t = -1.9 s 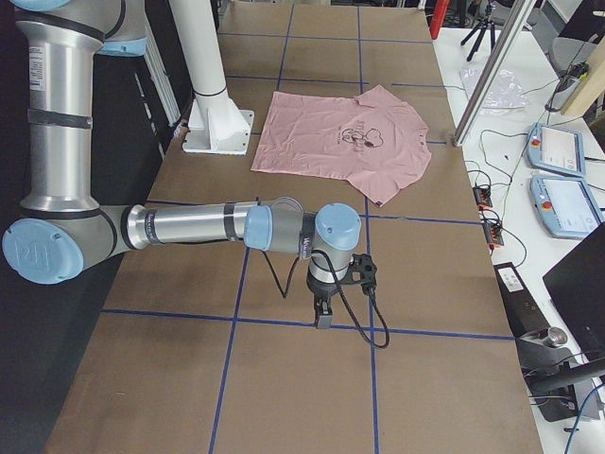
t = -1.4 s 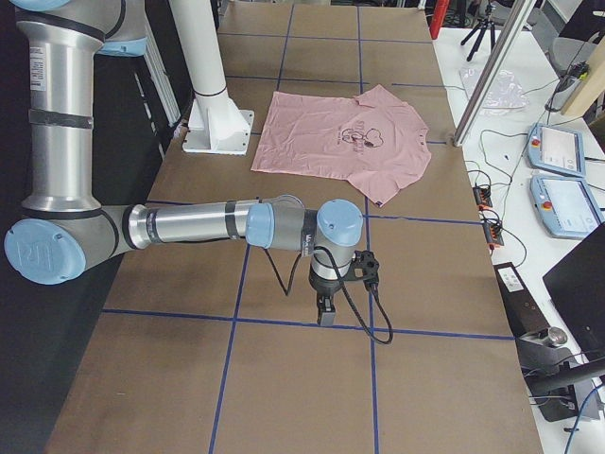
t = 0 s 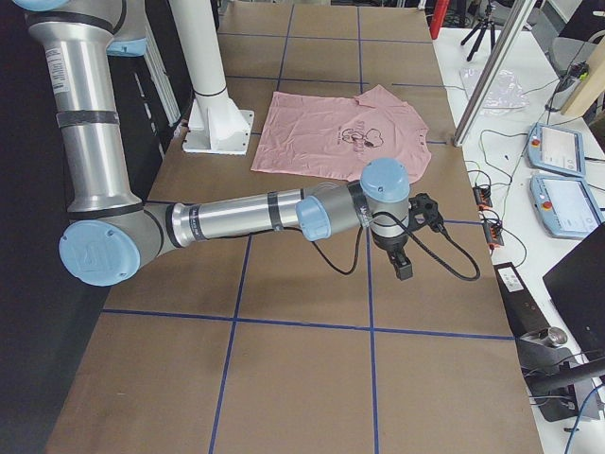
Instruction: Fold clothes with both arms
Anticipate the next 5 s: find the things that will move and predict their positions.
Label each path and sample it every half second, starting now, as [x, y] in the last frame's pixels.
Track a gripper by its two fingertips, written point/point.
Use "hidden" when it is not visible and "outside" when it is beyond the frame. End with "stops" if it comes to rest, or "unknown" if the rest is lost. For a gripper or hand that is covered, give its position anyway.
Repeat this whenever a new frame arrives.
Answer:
robot's right gripper: [390, 237]/[406, 266] [400, 189]/[410, 215] [397, 183]/[400, 201] [383, 187]/[385, 198] [381, 197]/[382, 209] [380, 199]/[381, 210] [381, 198]/[382, 207] [380, 199]/[381, 207] [381, 201]/[381, 204] [387, 183]/[387, 183] [386, 159]/[386, 159]

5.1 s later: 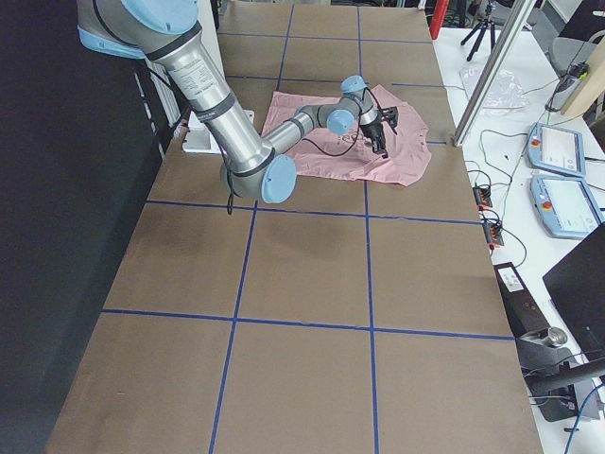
robot's left gripper: outside outside outside [383, 2]/[374, 9] [386, 29]/[383, 36] [388, 65]/[388, 72] [381, 81]/[381, 87] [379, 85]/[379, 91] [380, 88]/[380, 92] [381, 89]/[381, 89] [385, 92]/[385, 92]
robot's right gripper: [386, 158]/[386, 158] [383, 153]/[383, 154] [383, 149]/[383, 152] [396, 135]/[399, 149] [409, 150]/[418, 169] [410, 163]/[420, 183] stops

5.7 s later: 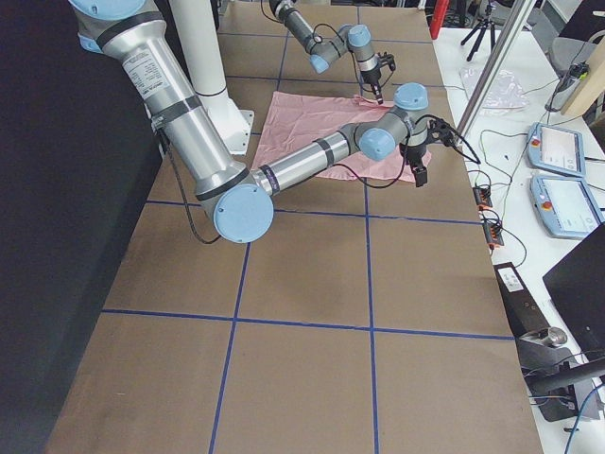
robot's left gripper: [382, 106]/[382, 106] [382, 111]/[382, 112] [379, 101]/[380, 110] [359, 82]/[357, 90] [332, 75]/[329, 81] [299, 79]/[297, 86] [280, 89]/[279, 95] [275, 93]/[275, 97] stops
robot's right gripper: [409, 165]/[419, 186] [409, 165]/[419, 185] [404, 154]/[412, 175] [358, 127]/[358, 148] [301, 127]/[297, 146] [277, 133]/[272, 151] stops

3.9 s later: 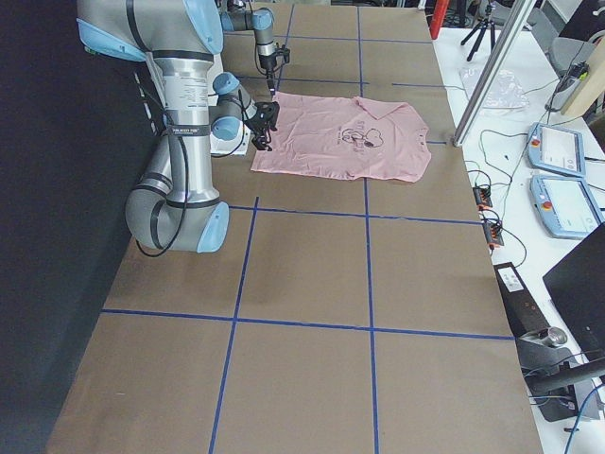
robot's right gripper: [276, 132]/[271, 151] [276, 132]/[271, 151] [275, 132]/[271, 151] [271, 140]/[265, 156] [261, 153]/[255, 164] [257, 161]/[251, 172] stops

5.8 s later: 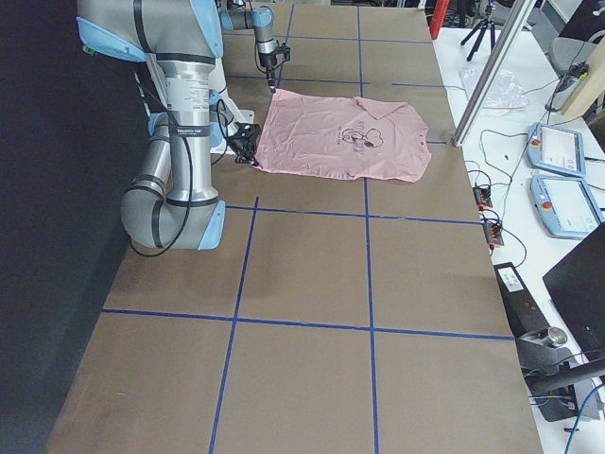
pink T-shirt: [340, 137] [335, 133] [330, 129] [335, 130] [346, 133] [353, 135] [357, 135] stops
robot's left gripper: [275, 95]/[275, 95] [270, 84]/[270, 84] [265, 56]/[265, 56] [293, 63]/[293, 63] [329, 63]/[329, 63] [354, 69]/[354, 69] [369, 83]/[369, 83] [373, 89]/[373, 89] [375, 90]/[375, 91] [375, 85]/[374, 93] [363, 71]/[360, 81]
robot's right gripper: [257, 166]/[257, 166] [261, 149]/[261, 149] [253, 119]/[252, 120] [278, 113]/[277, 113] [320, 122]/[320, 122] [354, 133]/[354, 133] [382, 153]/[382, 153] [390, 164]/[390, 164] [391, 167]/[391, 167] [389, 160]/[387, 169] [384, 144]/[383, 160]

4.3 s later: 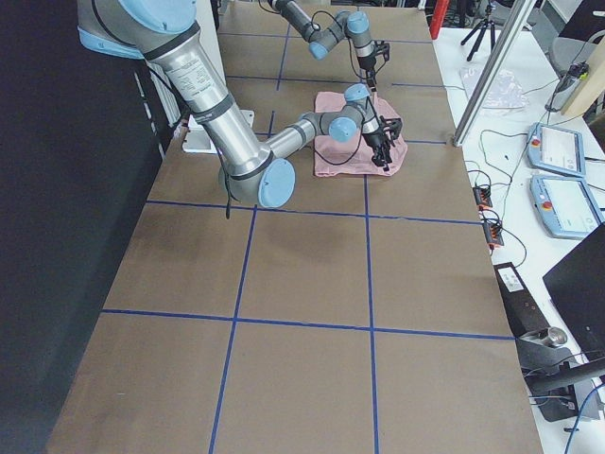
pink T-shirt: [359, 134] [359, 134] [359, 134] [359, 134] [359, 134] [359, 132] [363, 128] [372, 120] [380, 117] [385, 115] [385, 115]
robot's left gripper: [375, 89]/[375, 93] [370, 75]/[367, 86] [343, 75]/[342, 83] [326, 93]/[326, 98] [323, 96]/[323, 101] [325, 97]/[325, 97] [359, 81]/[359, 81] [401, 79]/[401, 79] [410, 76]/[410, 80] [408, 65]/[404, 76] [407, 64]/[403, 76]
robot's right gripper: [390, 164]/[388, 171] [386, 147]/[385, 163] [381, 141]/[380, 158] [381, 141]/[380, 159] [381, 142]/[380, 160] [379, 142]/[379, 160] [379, 142]/[378, 160] [379, 142]/[378, 159] [380, 139]/[379, 156] [383, 127]/[380, 141] [373, 131]/[370, 142]

